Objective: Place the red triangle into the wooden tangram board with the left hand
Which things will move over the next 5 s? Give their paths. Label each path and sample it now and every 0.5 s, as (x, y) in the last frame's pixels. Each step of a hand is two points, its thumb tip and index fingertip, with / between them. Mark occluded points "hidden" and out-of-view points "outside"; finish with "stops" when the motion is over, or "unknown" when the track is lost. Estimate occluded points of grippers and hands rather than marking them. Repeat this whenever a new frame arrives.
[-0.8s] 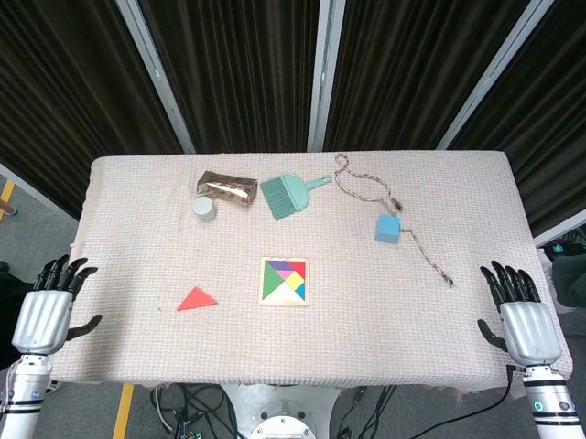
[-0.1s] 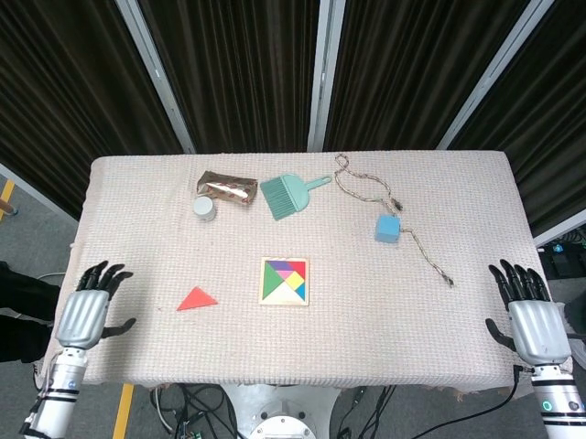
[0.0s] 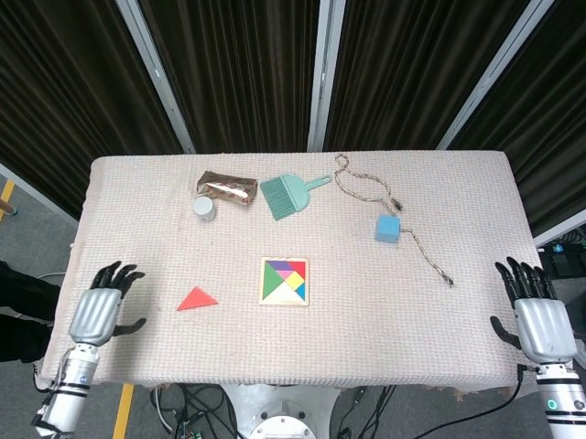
red triangle: (197, 299) (197, 299) (197, 299) (197, 299) (196, 297) (197, 296) (198, 295) (216, 293) (247, 293) (271, 293) (278, 292)
left robot hand: (145, 320)/(144, 274) (186, 319)/(190, 275) (190, 315)/(193, 278) (194, 311)/(195, 281) (192, 306)/(194, 283) (194, 305)/(197, 281) (196, 305)/(199, 281) (215, 302)/(218, 279) (245, 303)/(248, 279) (270, 302)/(272, 278) (268, 299)/(270, 274)
right robot hand: (492, 317)/(496, 263) (498, 311)/(504, 258) (501, 311)/(506, 259) (503, 312)/(507, 261) (504, 312)/(510, 260) (504, 313)/(510, 260) (504, 313)/(510, 261) (508, 311)/(516, 259) (513, 309)/(523, 257) (517, 308)/(528, 256) (517, 307)/(528, 255)

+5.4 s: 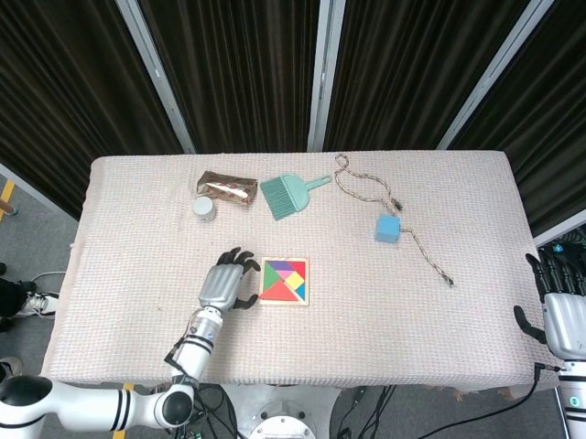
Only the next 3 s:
left robot hand: (256, 296)/(259, 270) (252, 304)/(255, 286) (258, 312)/(263, 293) (262, 313)/(267, 294) (266, 313)/(271, 294) stops

